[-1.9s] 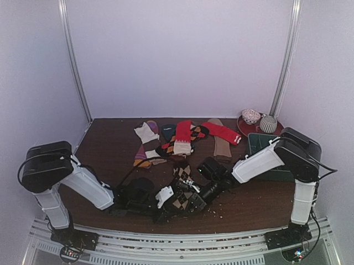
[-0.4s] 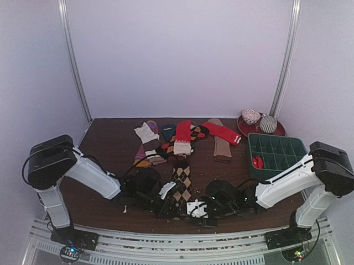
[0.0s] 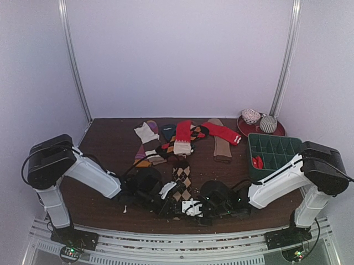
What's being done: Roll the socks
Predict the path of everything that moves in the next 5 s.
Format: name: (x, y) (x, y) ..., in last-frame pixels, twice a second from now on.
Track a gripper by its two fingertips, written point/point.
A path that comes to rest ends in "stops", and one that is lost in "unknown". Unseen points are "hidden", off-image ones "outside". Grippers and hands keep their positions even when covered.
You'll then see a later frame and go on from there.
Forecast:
brown argyle sock: (181, 190) (184, 193) (184, 193) (185, 193) (185, 193) (184, 193) (182, 195) (181, 196) (183, 197) (185, 199) (185, 197)
left gripper: (178, 216)/(180, 210) (166, 211)/(164, 177) (172, 212)/(165, 178) (183, 220)/(185, 194) (184, 218)/(186, 198) (181, 218)/(183, 206) (176, 221)/(178, 216) (175, 222)/(178, 217) (171, 215)/(170, 201) (169, 210)/(165, 181) (181, 222)/(185, 200)
right gripper: (182, 219)/(176, 206) (185, 220)/(180, 197) (184, 216)/(179, 188) (187, 216)/(180, 187) (188, 216)/(182, 187) (190, 214)/(187, 184) (192, 217)/(190, 192) (190, 222)/(181, 206) (187, 222)/(180, 203) (189, 222)/(185, 195) (187, 218)/(184, 188)

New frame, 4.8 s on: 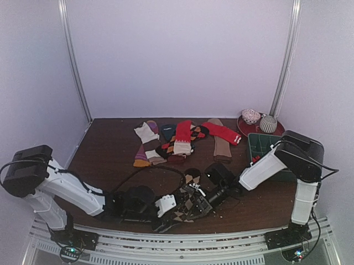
left gripper: (180, 223)/(183, 197) (184, 219)/(189, 205) (181, 218)/(184, 203) (177, 221)/(179, 216) (175, 222)/(178, 217) (175, 219)/(179, 211) (171, 211)/(167, 177) (180, 218)/(183, 194) (185, 218)/(188, 202) (182, 214)/(184, 206) (180, 210)/(183, 205)
right gripper: (188, 219)/(184, 189) (186, 218)/(183, 187) (191, 210)/(189, 177) (190, 217)/(193, 190) (189, 228)/(182, 209) (188, 223)/(181, 202) (188, 218)/(187, 190) (191, 216)/(188, 185) (192, 215)/(188, 185) (196, 214)/(195, 182) (193, 218)/(197, 191)

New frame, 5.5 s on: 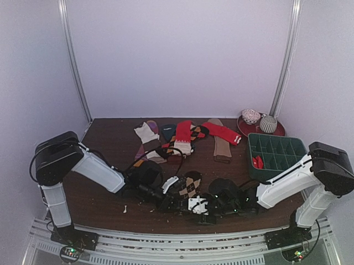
brown argyle sock: (188, 192) (188, 192) (188, 192) (187, 193) (187, 199) (191, 203) (192, 203) (194, 203) (194, 203) (197, 202) (197, 199)
left gripper: (180, 210)/(183, 205) (180, 210)/(183, 205) (177, 207)/(178, 194) (171, 201)/(168, 170) (178, 210)/(175, 181) (186, 216)/(188, 193) (188, 221)/(191, 202) (188, 225)/(193, 210) (189, 222)/(195, 208) (194, 218)/(197, 206) (195, 216)/(197, 211)
right gripper: (187, 218)/(180, 204) (187, 216)/(182, 203) (186, 214)/(183, 197) (186, 209)/(186, 184) (189, 213)/(187, 184) (195, 218)/(189, 187) (196, 219)/(190, 187) (196, 219)/(190, 187) (197, 219)/(191, 187) (200, 216)/(196, 184) (204, 209)/(205, 174)

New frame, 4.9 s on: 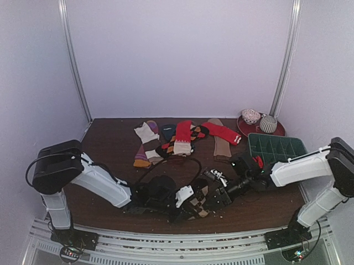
brown argyle sock: (197, 200) (197, 198) (197, 198) (197, 199) (197, 201) (197, 201) (197, 199) (198, 198) (199, 198) (203, 195) (205, 193)
left gripper: (195, 216)/(196, 211) (195, 215)/(197, 211) (195, 215)/(197, 211) (194, 214)/(196, 207) (187, 210)/(189, 184) (181, 206)/(179, 177) (189, 211)/(192, 189) (192, 213)/(197, 194) (193, 212)/(197, 195) (197, 210)/(199, 202) (196, 206)/(199, 202)
right gripper: (204, 208)/(204, 172) (203, 213)/(207, 183) (200, 218)/(195, 197) (200, 216)/(195, 196) (199, 212)/(196, 188) (199, 211)/(200, 180) (198, 209)/(200, 179) (199, 208)/(201, 179) (200, 208)/(202, 178) (206, 206)/(207, 173) (211, 200)/(222, 170)

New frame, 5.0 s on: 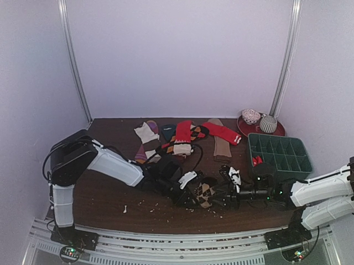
brown argyle sock: (205, 193) (205, 192) (204, 192) (196, 195) (192, 195) (192, 196) (193, 197) (199, 197) (201, 196) (201, 194) (201, 191)
left gripper: (196, 206)/(199, 202) (196, 206)/(199, 202) (196, 206)/(198, 202) (184, 205)/(182, 180) (187, 208)/(186, 181) (189, 211)/(192, 192) (191, 212)/(195, 195) (196, 209)/(197, 197) (195, 208)/(197, 200) (195, 206)/(197, 195) (196, 203)/(199, 188)
right gripper: (211, 200)/(222, 169) (206, 206)/(211, 181) (206, 205)/(203, 179) (196, 204)/(197, 176) (192, 204)/(190, 174) (193, 205)/(191, 176) (194, 206)/(193, 177) (202, 203)/(201, 172) (209, 188)/(216, 159) (203, 185)/(207, 157) (197, 181)/(201, 155)

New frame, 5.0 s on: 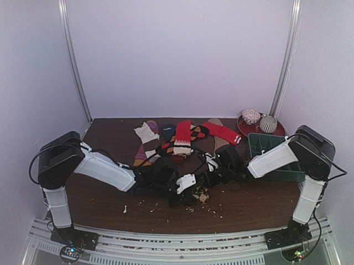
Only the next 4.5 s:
left gripper: (196, 203)/(200, 188) (204, 202)/(207, 187) (200, 198)/(200, 189) (199, 198)/(199, 190) (199, 197)/(199, 190) (198, 197)/(199, 190) (196, 195)/(195, 166) (193, 202)/(196, 182) (194, 202)/(198, 187) (194, 203)/(197, 189)
right gripper: (196, 181)/(200, 155) (199, 177)/(196, 152) (198, 171)/(208, 139) (204, 192)/(211, 163) (201, 194)/(206, 167) (200, 194)/(206, 167) (200, 193)/(209, 165) (199, 192)/(203, 164) stops

